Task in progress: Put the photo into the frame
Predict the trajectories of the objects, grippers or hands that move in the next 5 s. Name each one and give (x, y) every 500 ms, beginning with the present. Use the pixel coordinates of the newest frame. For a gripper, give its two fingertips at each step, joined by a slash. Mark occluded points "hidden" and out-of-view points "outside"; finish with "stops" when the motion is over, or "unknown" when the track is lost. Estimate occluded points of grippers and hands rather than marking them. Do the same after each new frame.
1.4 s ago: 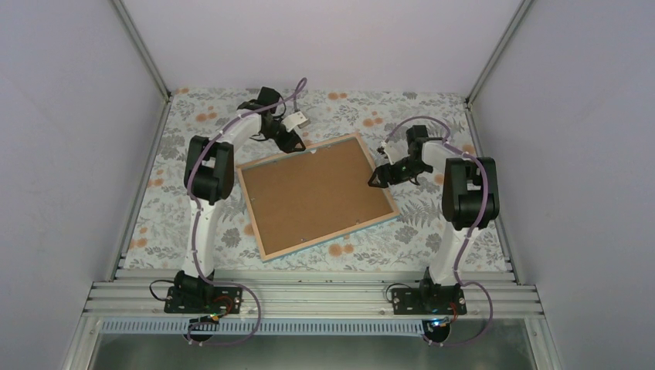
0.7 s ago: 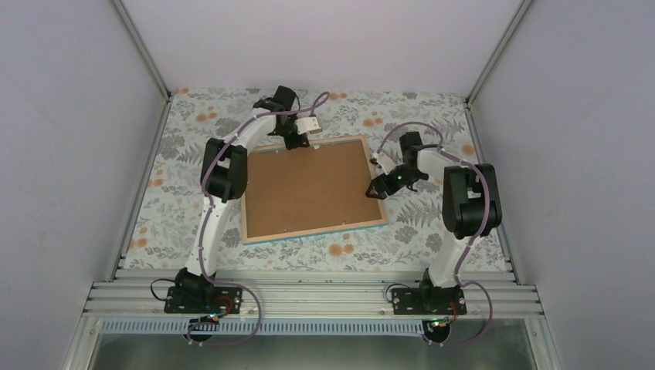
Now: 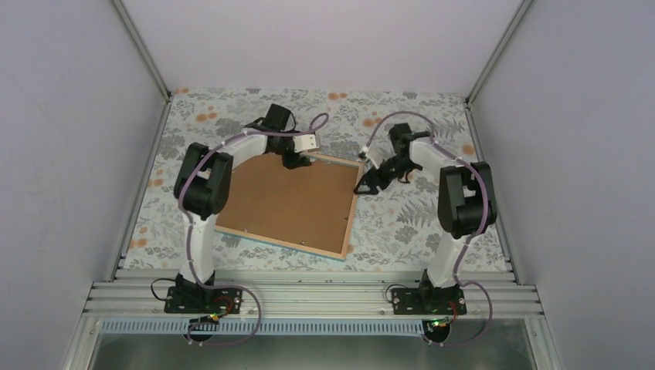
blue picture frame with flower photo and brown backing: (290, 196) (290, 196) (290, 196) (289, 194) (286, 185) (283, 177) (281, 174) (278, 176) stops
robot's left gripper: (308, 148)/(310, 165) (309, 145)/(317, 158) (315, 160)/(323, 170) (326, 162)/(332, 169) (329, 159)/(333, 162) (332, 159)/(333, 159) (331, 157)/(336, 162) (334, 156)/(336, 158) (314, 154)/(324, 163) (299, 191)/(307, 207) (303, 219)/(305, 238)
robot's right gripper: (354, 193)/(362, 185) (348, 162)/(359, 154) (345, 168)/(352, 162) (349, 168)/(354, 164) (351, 169)/(354, 167) (351, 172)/(353, 170) (351, 172)/(354, 170) (352, 172)/(355, 171) (346, 179)/(349, 177) (344, 189)/(352, 184) (347, 182)/(356, 177)

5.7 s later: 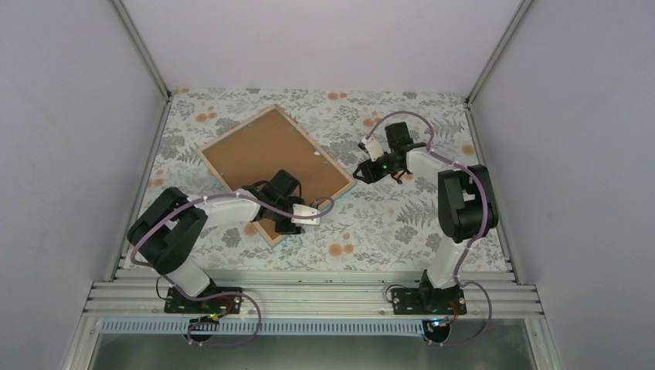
blue picture frame with flower photo and brown backing: (275, 170) (278, 164) (281, 158) (295, 153) (318, 149) (328, 145) (325, 136) (322, 121) (327, 103) (326, 100) (319, 128)
robot's left gripper: (305, 213)/(303, 231) (305, 204)/(302, 222) (313, 195)/(315, 204) (313, 200)/(315, 205) (332, 182)/(332, 185) (336, 168)/(338, 175) (239, 82)/(260, 110) (236, 117)/(247, 149) (247, 110)/(259, 134) (240, 97)/(256, 118) (244, 101)/(257, 122)
robot's right gripper: (354, 175)/(363, 170) (356, 172)/(365, 165) (366, 168)/(380, 153) (374, 188)/(389, 164) (360, 198)/(367, 168) (359, 173)/(360, 169) (362, 165)/(363, 158) (362, 132)/(363, 125) (367, 113)/(370, 107) (378, 99)/(381, 96) (381, 120)/(382, 118)

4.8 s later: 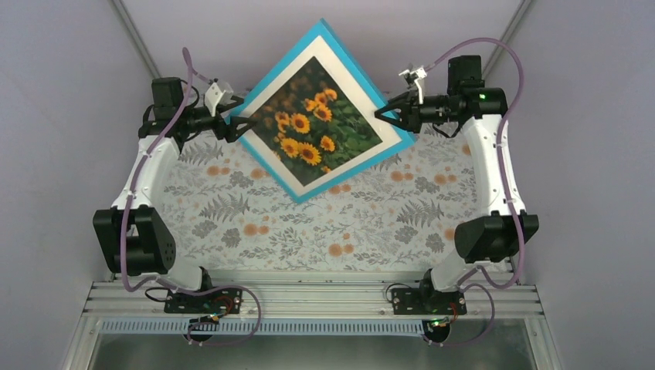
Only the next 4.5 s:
blue picture frame with flower photo and brown backing: (315, 117) (325, 152) (333, 168) (338, 174) (336, 175) (332, 175) (329, 175) (325, 180) stops
robot's left gripper: (243, 101)/(256, 121) (248, 108)/(259, 126) (250, 119)/(262, 133) (247, 124)/(263, 136) (260, 116)/(273, 126) (276, 123)/(284, 130) (268, 159)/(273, 168) (265, 187)/(269, 197) (262, 187)/(268, 198) (227, 91)/(249, 115)
robot's right gripper: (377, 114)/(378, 111) (388, 136)/(389, 137) (392, 147)/(395, 151) (407, 139)/(419, 147) (403, 185)/(416, 180) (392, 211)/(399, 206) (387, 181)/(394, 178) (379, 171)/(385, 167) (379, 177)/(389, 171) (394, 132)/(418, 119)

